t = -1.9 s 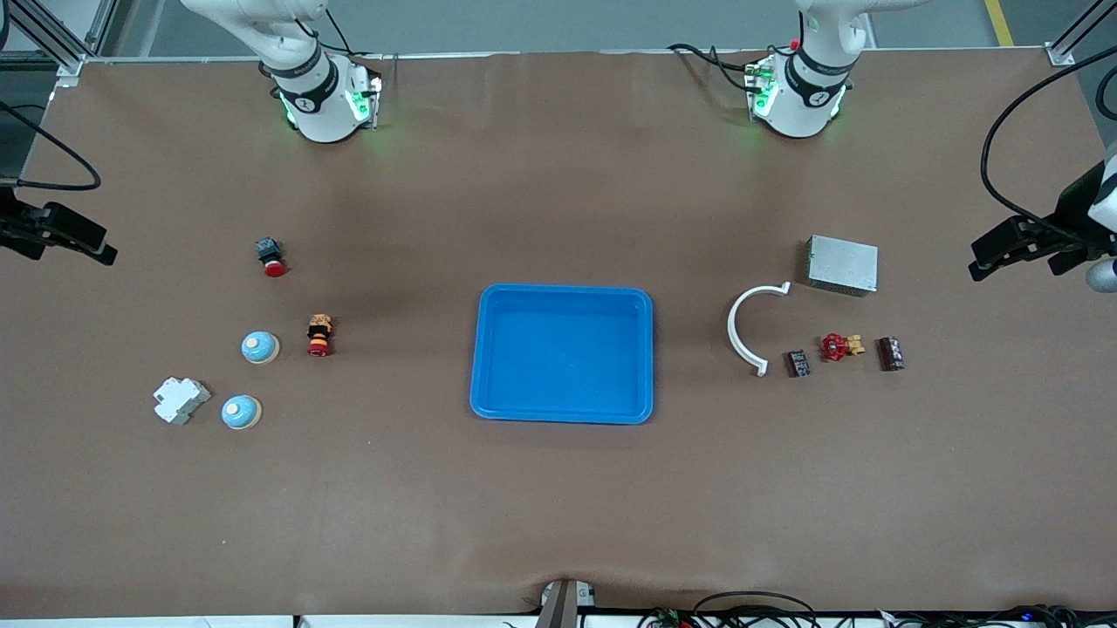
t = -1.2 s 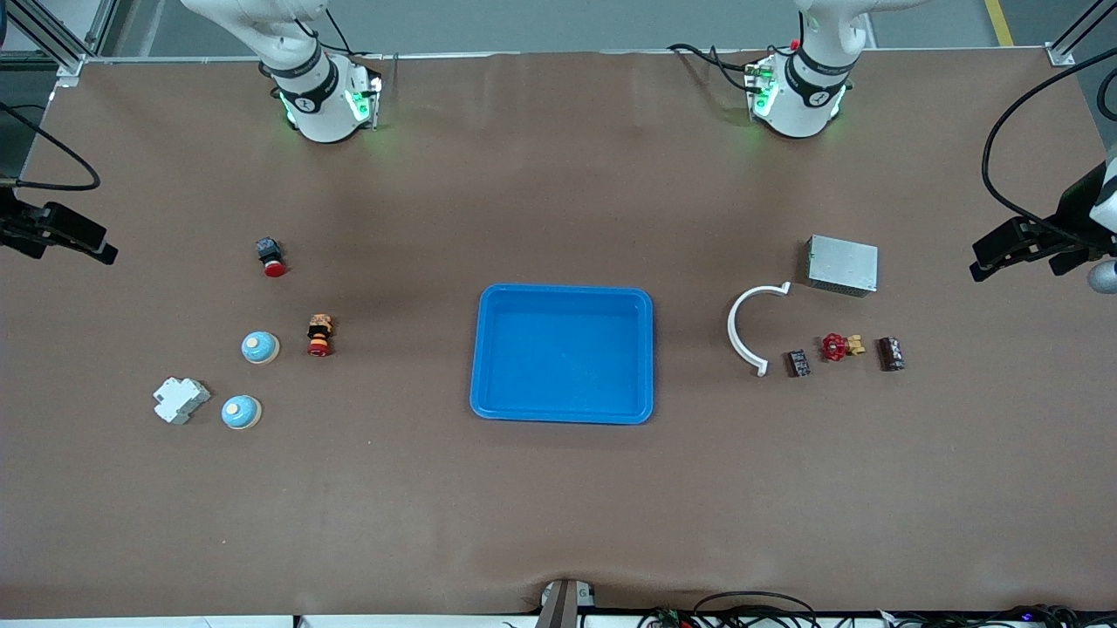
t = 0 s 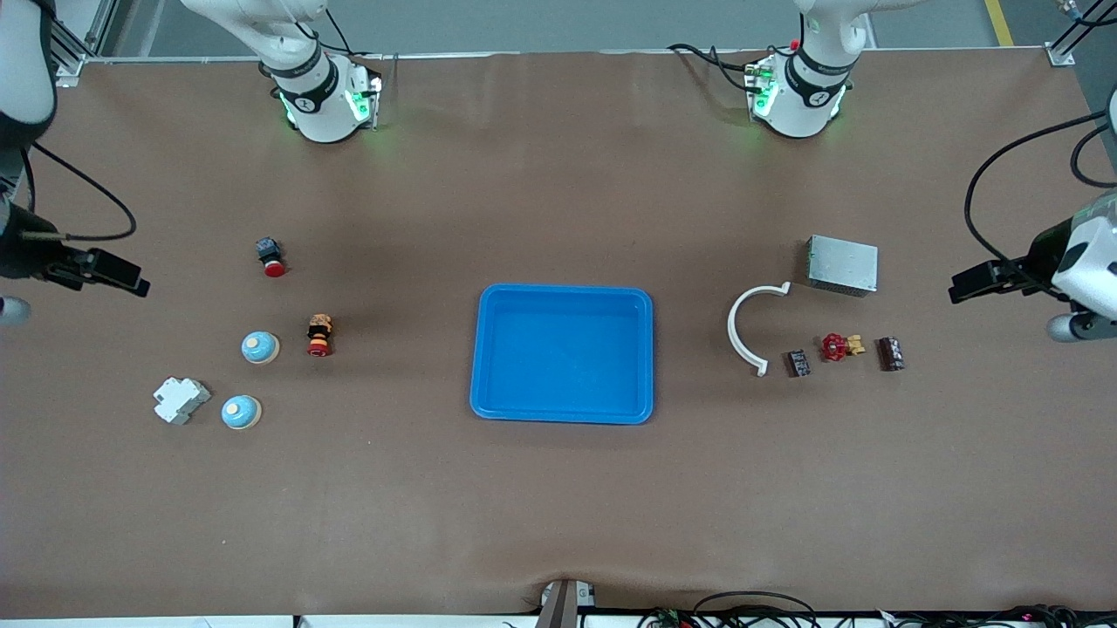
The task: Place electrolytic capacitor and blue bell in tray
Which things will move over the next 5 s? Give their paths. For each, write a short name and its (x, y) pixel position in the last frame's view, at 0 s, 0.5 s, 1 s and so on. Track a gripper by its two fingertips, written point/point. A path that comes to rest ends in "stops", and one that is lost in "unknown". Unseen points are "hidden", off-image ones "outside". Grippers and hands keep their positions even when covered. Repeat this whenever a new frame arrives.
blue bell: (241, 412) (241, 412) (241, 412) (241, 412) (241, 412) (241, 412) (242, 412) (244, 412) (274, 399) (337, 374) (400, 348)
robot's left gripper: (953, 298)/(1018, 290) (926, 328)/(983, 317) (922, 350)/(976, 338) (902, 363)/(950, 347) (885, 364)/(930, 349) (884, 363)/(928, 348) (877, 363)/(919, 349) stops
robot's right gripper: (86, 285)/(145, 291) (114, 360)/(169, 362) (148, 401)/(199, 401) (175, 416)/(223, 416) (194, 419)/(240, 418) (209, 416)/(254, 414) (213, 415)/(257, 413) (223, 417)/(252, 414) (232, 420)/(262, 415) (280, 397)/(313, 395) (372, 348)/(405, 353)

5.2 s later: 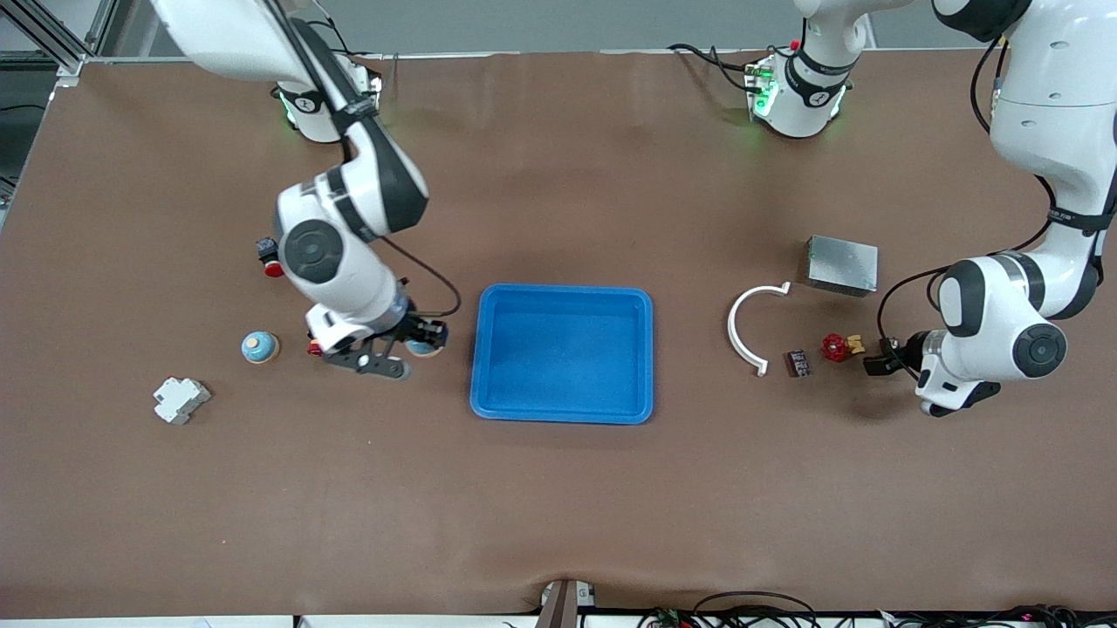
blue bell: (422, 338) (471, 326) (519, 314) (525, 321) stops
dark brown electrolytic capacitor: (892, 354) (893, 358) (893, 361) (881, 369) (808, 377) (711, 362) hidden hidden hidden hidden hidden
robot's left gripper: (868, 363)/(908, 345) (875, 362)/(895, 353) (886, 367)/(900, 360) (885, 373)/(899, 365) (803, 383)/(815, 371) (707, 362)/(718, 348) (631, 352)/(640, 338) (619, 350)/(627, 336) (619, 342)/(627, 329) (616, 331)/(625, 318) (615, 326)/(623, 313)
robot's right gripper: (406, 337)/(436, 343) (478, 302)/(507, 311) (502, 307)/(529, 316) (510, 315)/(537, 325) (516, 316)/(542, 325) (513, 316)/(542, 326) (498, 316)/(542, 330) (381, 371)/(432, 372) (299, 394)/(347, 387) (225, 401)/(274, 387) (216, 374)/(264, 361)

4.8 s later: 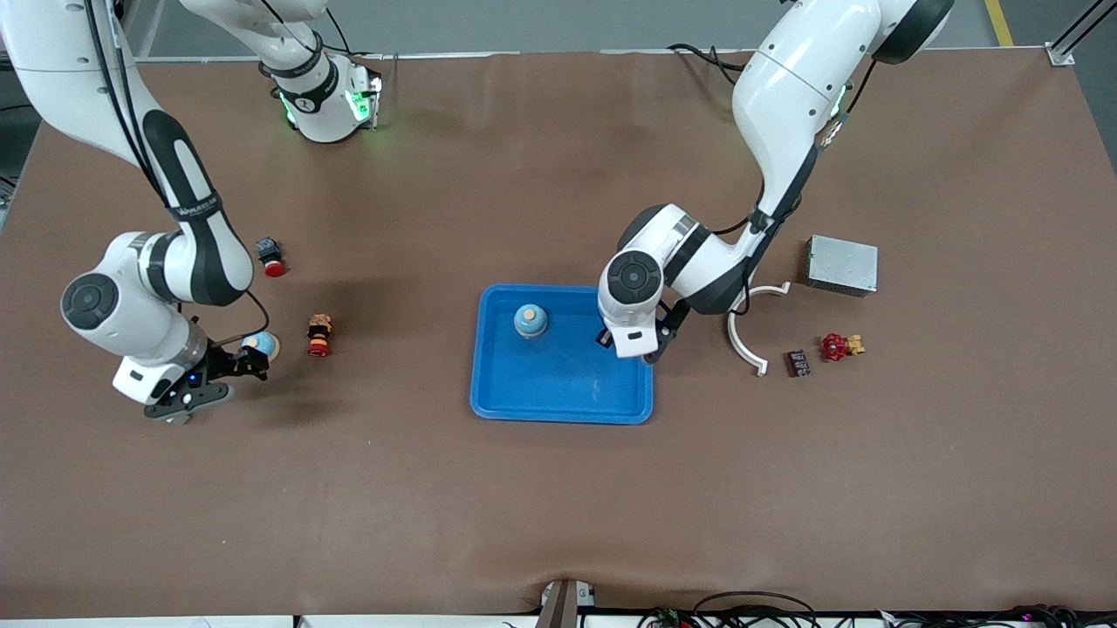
blue bell: (260, 347) (260, 347) (260, 347) (260, 347) (260, 347) (262, 347) (268, 349) (277, 343) (347, 333) (438, 333) (498, 355)
robot's left gripper: (614, 328)/(622, 315) (616, 324)/(625, 311) (615, 326)/(628, 307) (609, 339)/(633, 302) (658, 345)/(686, 306) (736, 319)/(779, 291) (815, 300)/(865, 283) (814, 313)/(861, 301) (811, 343)/(857, 332) (791, 365)/(833, 348) (783, 372)/(825, 355)
robot's right gripper: (213, 391)/(261, 376) (213, 363)/(259, 351) (215, 357)/(261, 346) (226, 353)/(270, 341) (228, 352)/(272, 340) (230, 351)/(274, 339) (249, 352)/(278, 343) (256, 348)/(287, 340) (313, 334)/(348, 332) (426, 322)/(460, 326) (482, 352)/(514, 360)

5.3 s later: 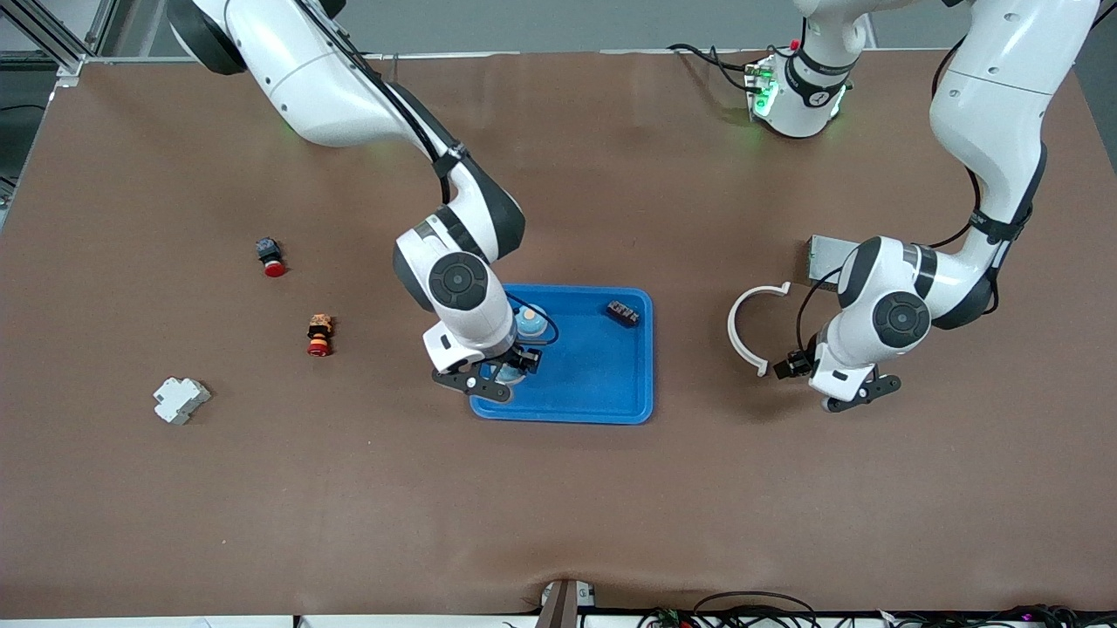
small black electrolytic capacitor: (798, 363) (798, 363) (798, 363) (798, 363) (794, 369) (767, 373) (701, 372) (642, 377) (621, 381) (612, 384) (612, 384)
robot's left gripper: (784, 371)/(826, 355) (775, 368)/(816, 352) (775, 368)/(815, 353) (786, 366)/(801, 360) (792, 369)/(807, 361) (773, 370)/(788, 359) (701, 366)/(713, 351) (634, 381)/(644, 366) (601, 385)/(610, 371) stops
robot's right gripper: (493, 361)/(523, 369) (503, 368)/(532, 375) (508, 366)/(536, 374) (505, 370)/(546, 381) (495, 367)/(540, 378) (455, 376)/(504, 381) (363, 389)/(419, 393) (279, 404)/(339, 406) (198, 411)/(261, 410) (124, 407)/(192, 405) (77, 371)/(149, 370)

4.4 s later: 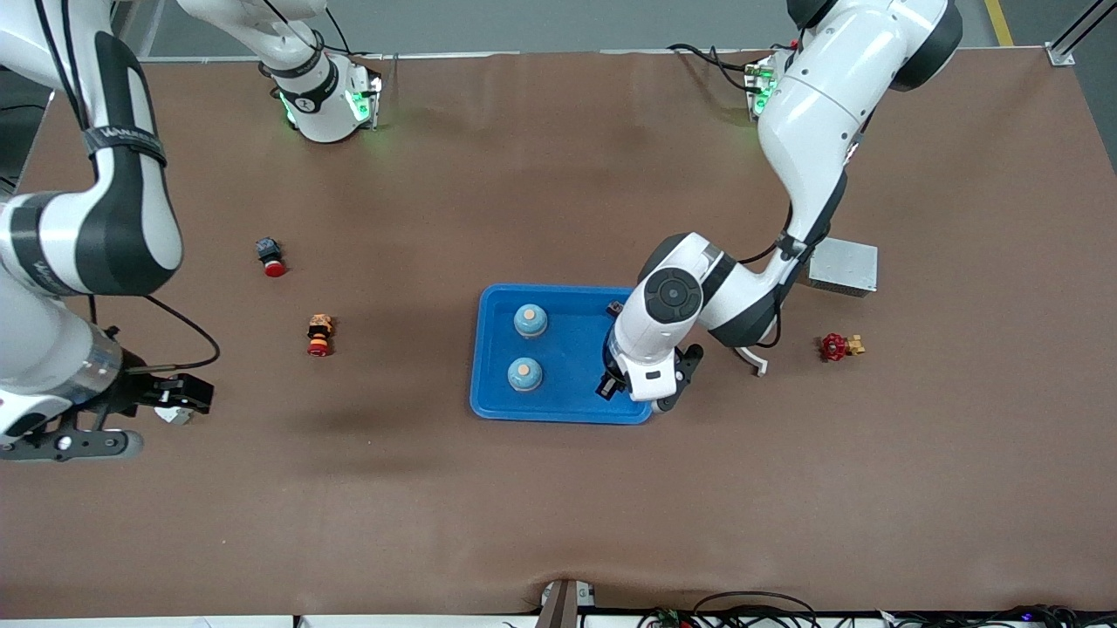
robot's left gripper: (606, 386)/(615, 373) (605, 385)/(614, 372) (607, 387)/(615, 374) (608, 388)/(616, 375) (609, 388)/(618, 375) (606, 393)/(620, 372) (602, 408)/(626, 371) (619, 406)/(644, 366) (662, 391)/(694, 352) (726, 366)/(767, 329) (808, 324)/(859, 296)
robot's right gripper: (137, 410)/(204, 407) (86, 382)/(157, 382) (47, 337)/(120, 337) (62, 309)/(133, 306) (91, 291)/(162, 286) (90, 286)/(161, 282) (73, 275)/(144, 274) (81, 268)/(148, 269) stops

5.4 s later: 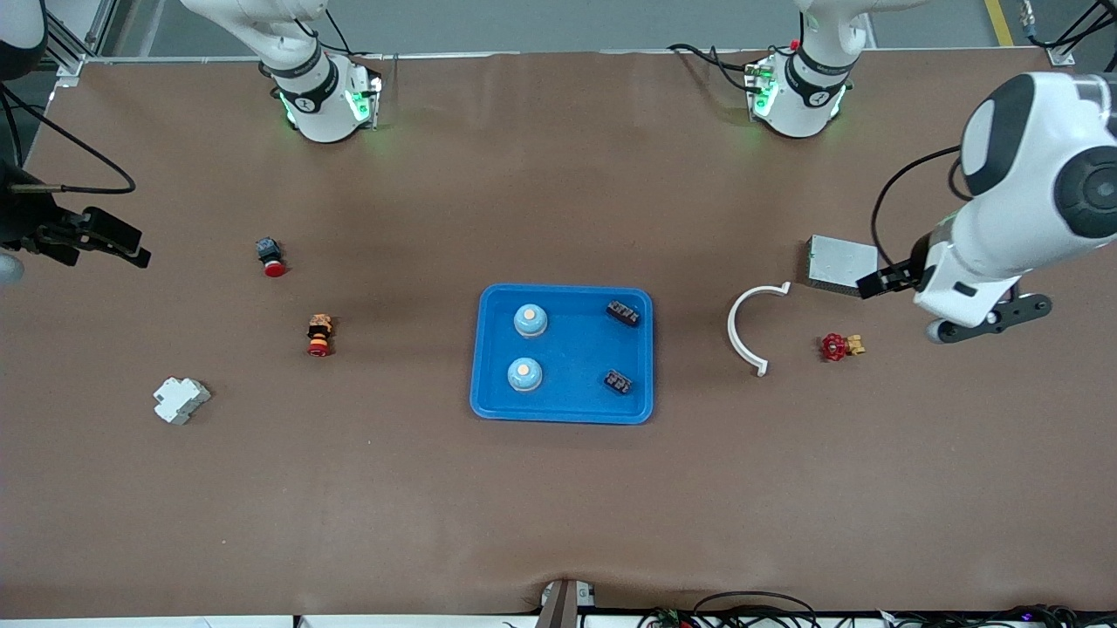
robot's left gripper: (869, 290)/(929, 272) (917, 272)/(979, 261) (925, 261)/(991, 253) (951, 278)/(1024, 272) (907, 276)/(982, 277) (942, 284)/(1016, 281) (934, 284)/(1008, 282) (938, 286)/(1013, 282) (941, 287)/(1016, 283) (946, 287)/(1021, 283) (926, 286)/(1001, 283)

